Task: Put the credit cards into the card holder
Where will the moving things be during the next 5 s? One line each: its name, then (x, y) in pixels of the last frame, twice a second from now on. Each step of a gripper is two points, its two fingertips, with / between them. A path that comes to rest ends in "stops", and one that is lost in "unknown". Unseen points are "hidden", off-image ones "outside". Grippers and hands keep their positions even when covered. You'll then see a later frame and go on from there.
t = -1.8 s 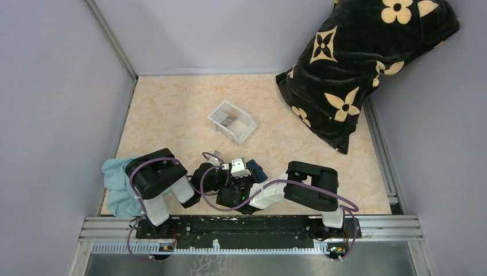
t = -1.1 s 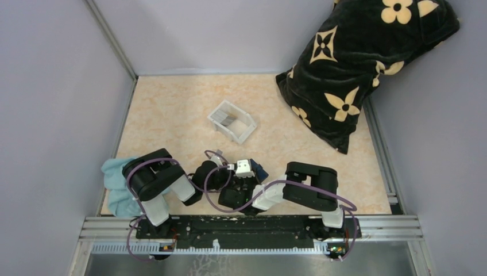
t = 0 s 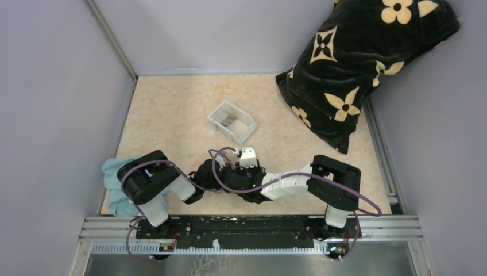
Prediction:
robot's left gripper: (249, 182)/(249, 182) (246, 180)/(246, 180) (243, 172)/(243, 172) (240, 176)/(240, 176) (252, 184)/(252, 184) (253, 183)/(253, 183) (253, 181)/(253, 181) (253, 179)/(253, 179) stops
robot's right gripper: (245, 173)/(253, 172) (249, 183)/(256, 181) (257, 184)/(264, 181) (254, 170)/(261, 167) (261, 168)/(266, 166) (260, 170)/(265, 167) (264, 170)/(267, 168) (265, 169)/(266, 169) stops

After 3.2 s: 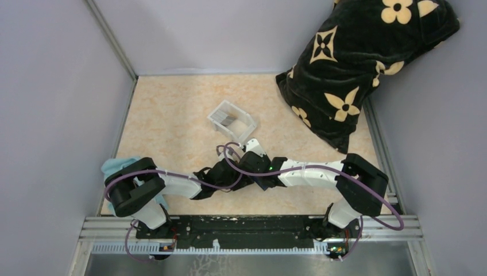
dark blue card holder: (262, 179) (262, 178) (261, 177) (261, 176) (261, 175) (261, 174) (260, 172) (260, 171) stops

